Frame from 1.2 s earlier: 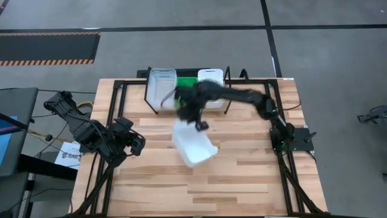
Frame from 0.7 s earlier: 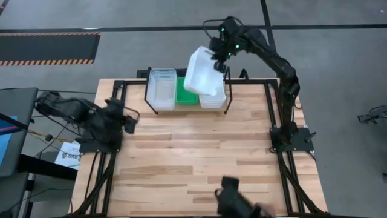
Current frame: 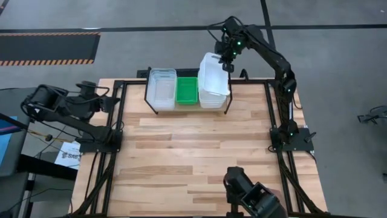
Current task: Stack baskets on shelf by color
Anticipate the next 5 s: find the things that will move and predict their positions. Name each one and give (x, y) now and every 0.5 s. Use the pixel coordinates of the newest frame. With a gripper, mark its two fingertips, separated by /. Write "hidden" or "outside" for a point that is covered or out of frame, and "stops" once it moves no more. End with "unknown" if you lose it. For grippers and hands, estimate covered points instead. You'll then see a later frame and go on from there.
white plastic basket: (214, 75) (215, 81) (215, 82) stops
robot's left gripper: (116, 98)/(121, 99) (114, 94)/(119, 94) (114, 93)/(119, 93) (114, 93)/(119, 93) (114, 80)/(118, 80) (112, 70)/(117, 71) (130, 89)/(135, 93) (141, 107)/(144, 111) (144, 114)/(146, 117) stops
robot's right gripper: (219, 63)/(219, 63) (218, 68)/(218, 68) (218, 69)/(218, 68) (218, 68)/(217, 64) (216, 53)/(217, 46) (228, 65)/(228, 58) (231, 95)/(229, 87) (245, 111)/(244, 104) (248, 118)/(247, 111) (243, 117)/(242, 112) (241, 119)/(241, 114)

